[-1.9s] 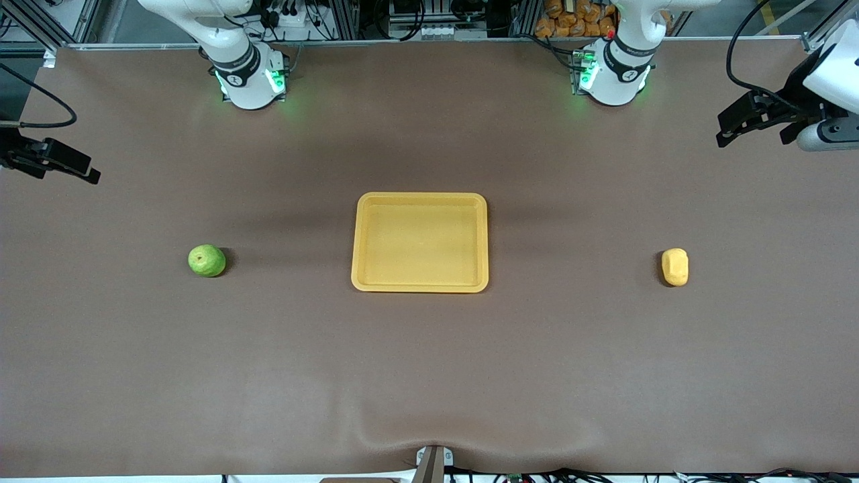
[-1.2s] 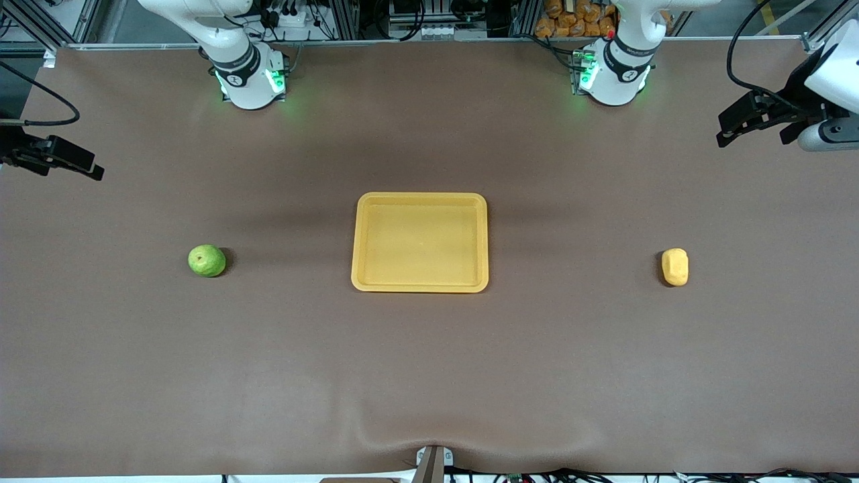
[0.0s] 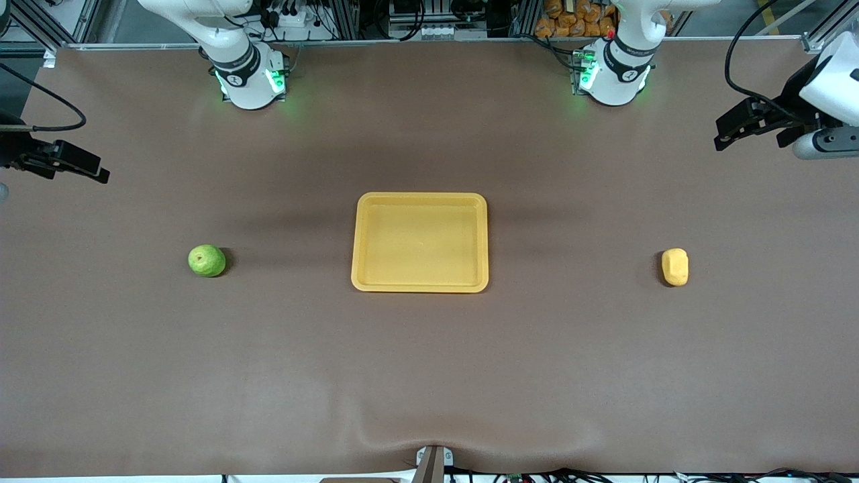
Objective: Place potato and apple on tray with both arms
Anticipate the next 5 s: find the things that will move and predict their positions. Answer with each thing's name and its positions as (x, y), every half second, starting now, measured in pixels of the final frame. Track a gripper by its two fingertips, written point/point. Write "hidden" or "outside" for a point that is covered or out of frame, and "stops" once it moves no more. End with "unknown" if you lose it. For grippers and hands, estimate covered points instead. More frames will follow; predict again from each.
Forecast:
robot's left gripper: (721, 150)/(781, 145) (724, 165)/(782, 159) (721, 190)/(778, 184) (710, 224)/(762, 218) (687, 241)/(734, 236) (674, 254)/(717, 249) (681, 269)/(722, 264) (666, 284)/(704, 280) (673, 284)/(711, 280) (670, 281)/(708, 277) (665, 276)/(698, 273)
robot's right gripper: (56, 174)/(105, 178) (58, 176)/(107, 180) (58, 179)/(107, 183) (61, 181)/(110, 185) (62, 182)/(111, 185) (60, 183)/(108, 185) (68, 190)/(114, 192) (75, 199)/(121, 199) (94, 217)/(137, 217) (131, 246)/(170, 246) (161, 263)/(197, 263)

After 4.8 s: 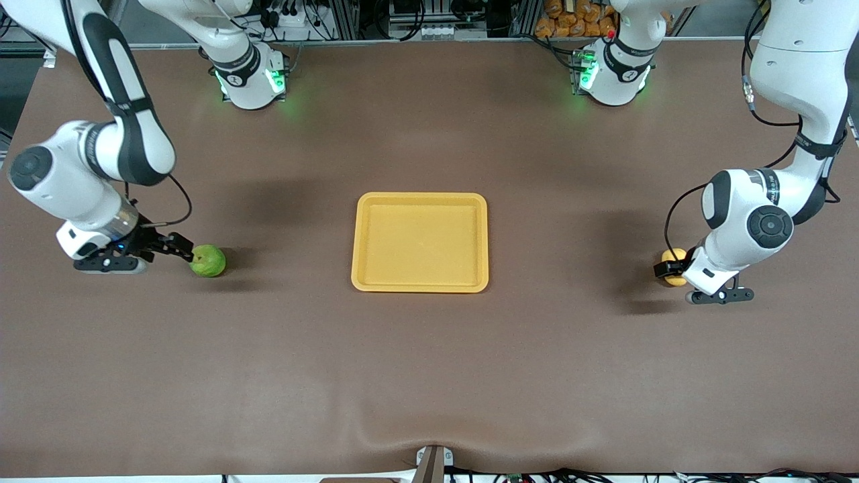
green apple: (207, 260) (207, 260) (207, 261) (217, 259) (256, 249) (315, 233) (356, 229) (382, 234) stops
yellow potato: (675, 267) (675, 267) (673, 264) (662, 261) (640, 259) (614, 256) hidden hidden (471, 251) stops
robot's left gripper: (665, 278)/(702, 274) (670, 274)/(690, 273) (671, 274)/(691, 273) (657, 269)/(679, 271) (634, 267)/(657, 271) (612, 263)/(635, 268) (557, 261)/(581, 263) (503, 263)/(526, 261) (464, 260)/(484, 258) (451, 249)/(471, 249) (456, 252)/(475, 252)
robot's right gripper: (152, 258)/(188, 258) (172, 263)/(206, 264) (184, 260)/(216, 261) (197, 261)/(224, 262) (234, 247)/(261, 244) (304, 229)/(331, 224) (355, 222)/(383, 221) (359, 225)/(390, 225) (324, 231)/(356, 234) (216, 244)/(246, 239) (153, 227)/(190, 220)

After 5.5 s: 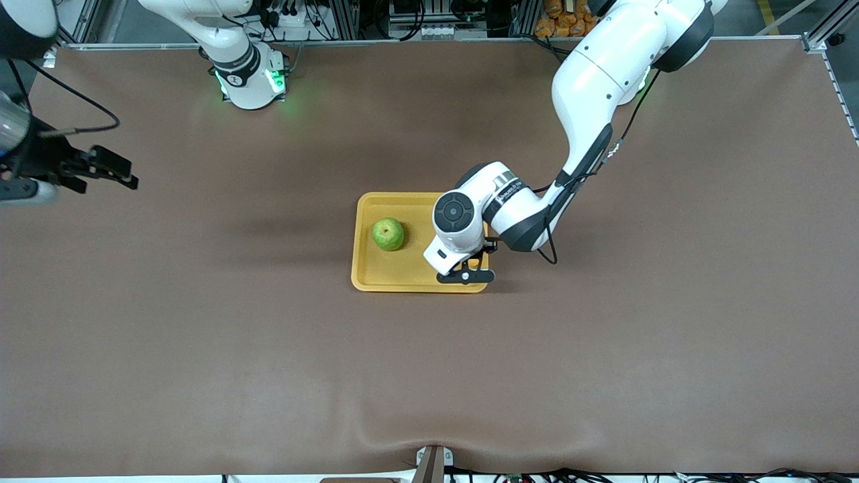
robot's left gripper: (461, 255)/(481, 254) (454, 262)/(491, 260) (517, 266)/(562, 256) (603, 246)/(655, 231) (667, 231)/(725, 218) (711, 219)/(772, 207) (737, 191)/(796, 184) (739, 147)/(796, 143) (733, 134)/(793, 132) stops
robot's right gripper: (88, 189)/(135, 185) (51, 153)/(102, 151) (34, 146)/(85, 147) (28, 144)/(82, 148) (25, 148)/(78, 154) (23, 149)/(77, 154) (29, 153)/(82, 159) (33, 156)/(86, 161) stops

